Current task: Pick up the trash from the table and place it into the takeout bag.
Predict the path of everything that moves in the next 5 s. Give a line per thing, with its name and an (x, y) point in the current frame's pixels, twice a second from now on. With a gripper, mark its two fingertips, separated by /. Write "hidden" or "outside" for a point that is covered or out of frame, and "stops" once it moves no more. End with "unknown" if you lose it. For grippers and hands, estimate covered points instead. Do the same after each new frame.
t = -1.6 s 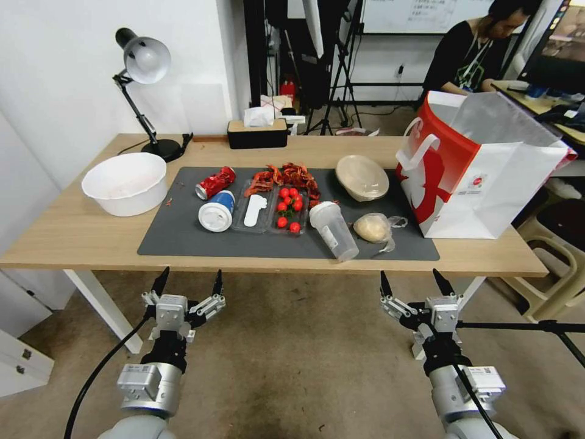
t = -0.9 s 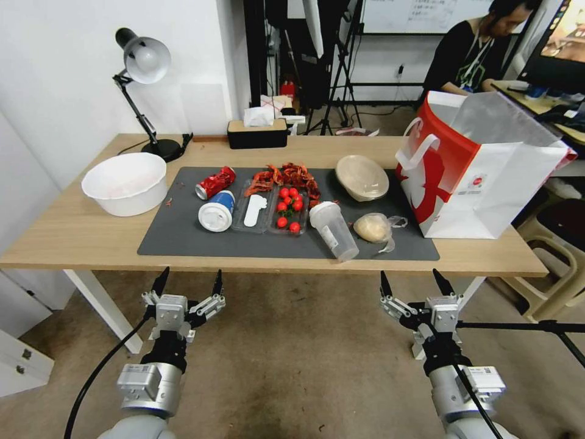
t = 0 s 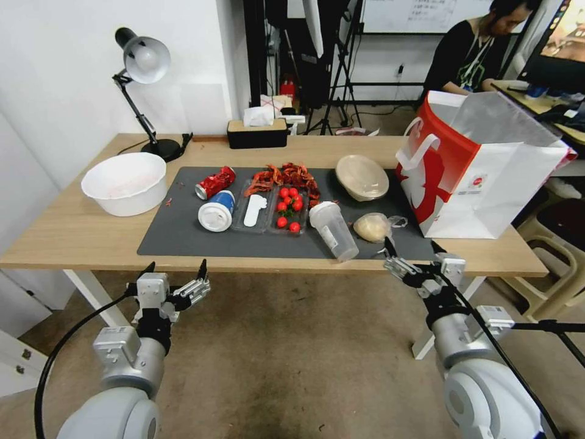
clear plastic cup with lid: (333, 230) (333, 230) (332, 230) (333, 223) (363, 170) (444, 117) (495, 102) hidden hidden hidden hidden
robot's right gripper: (427, 237)/(383, 234) (377, 231)/(340, 234) (359, 239)/(325, 241) (350, 242)/(331, 243) (373, 191)/(353, 191) (502, 102)/(481, 93) (511, 125)/(489, 111) (525, 128)/(486, 104) (471, 116)/(432, 106) (417, 219)/(371, 224) (411, 263)/(365, 265)

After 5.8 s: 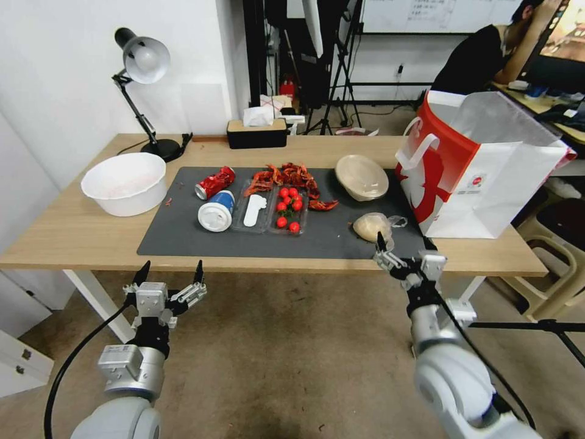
bun in plastic wrap: (376, 230) (375, 229) (375, 227) (376, 226) (394, 168) (530, 77) hidden hidden hidden hidden hidden
robot's right gripper: (424, 235)/(381, 230) (401, 228)/(363, 222) (385, 225)/(358, 221) (376, 227)/(368, 225) (393, 163)/(391, 163) (537, 71)/(534, 70) (524, 115)/(512, 110) (542, 118)/(503, 103) (547, 102)/(502, 81) (456, 135)/(412, 132) (420, 251)/(373, 255)

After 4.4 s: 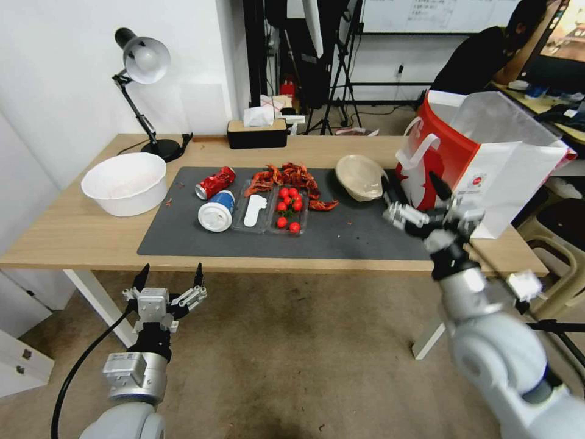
beige paper bowl: (362, 177) (362, 177) (362, 177) (362, 177) (362, 177) (362, 177) (362, 177) (361, 177) (356, 173) (397, 131) (437, 90)
robot's right gripper: (465, 124)/(422, 119) (424, 235)/(375, 240) (413, 276)/(367, 277) (427, 249)/(383, 242) (419, 227)/(384, 213) (395, 202)/(374, 182) (385, 198)/(371, 183) (379, 197)/(371, 189) (375, 194)/(375, 194) (379, 184)/(379, 184) (416, 110)/(416, 110)

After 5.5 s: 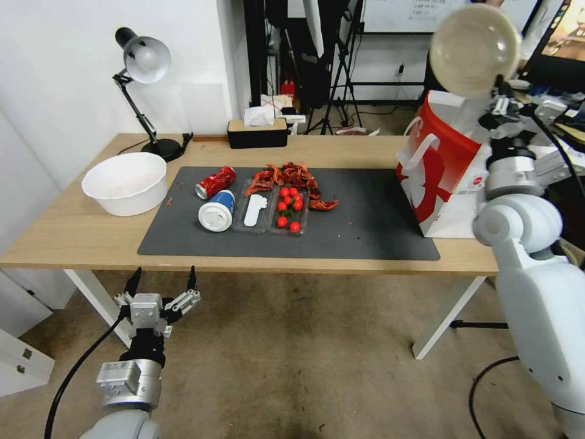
beige paper bowl: (475, 51) (479, 110) hidden hidden hidden hidden hidden hidden hidden hidden hidden
robot's left gripper: (142, 269)/(193, 267) (143, 270)/(194, 268) (143, 270)/(194, 268) (144, 269)/(195, 268) (144, 270)/(195, 268) (146, 269)/(196, 268) (145, 269)/(195, 268) (162, 254)/(208, 254) (186, 232)/(226, 233) (195, 216)/(232, 217) (196, 210)/(232, 213)
robot's right gripper: (512, 74)/(511, 74) (521, 102)/(518, 102) (530, 86)/(502, 75) (466, 110)/(422, 108) (442, 197)/(391, 202) (445, 268)/(396, 267) (445, 274)/(397, 271) (446, 274)/(398, 270) (442, 277)/(394, 272) stops

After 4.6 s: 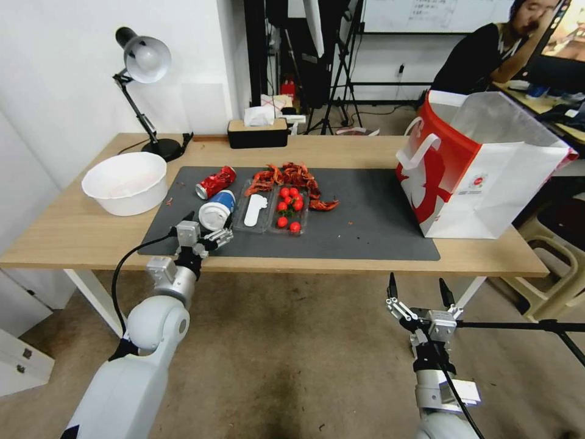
blue paper cup with white lid: (218, 210) (218, 210) (218, 209) (225, 198) (252, 170) (323, 137) (397, 103) (456, 93) (489, 94) (476, 106) hidden
robot's left gripper: (195, 215)/(232, 216) (197, 210)/(232, 213) (201, 212)/(236, 214) (206, 209)/(229, 211) (226, 181)/(249, 186) (309, 136)/(331, 148) (385, 98)/(409, 112) (440, 91)/(467, 105) (473, 92)/(501, 107) (460, 102)/(488, 117) (448, 97)/(490, 119)
robot's right gripper: (442, 278)/(394, 273) (440, 279)/(392, 273) (439, 279)/(392, 273) (439, 280)/(393, 274) (438, 280)/(392, 273) (438, 278)/(392, 272) (439, 277)/(392, 271) (439, 276)/(393, 270) (438, 277)/(392, 270) (431, 273)/(386, 267) (431, 272)/(386, 266)

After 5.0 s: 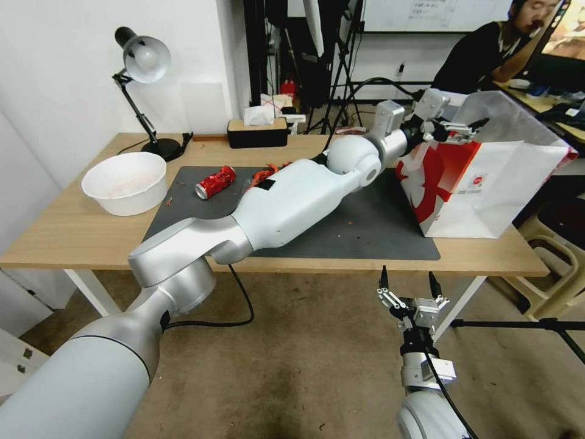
robot's left gripper: (448, 97)/(490, 119) (382, 99)/(419, 115) (307, 123)/(339, 137) (262, 147)/(295, 160) (216, 181)/(254, 192) (164, 219)/(207, 226) (143, 248)/(187, 251) (149, 261)/(192, 263) (151, 257)/(194, 259) (167, 235)/(208, 240) (186, 197)/(219, 206)

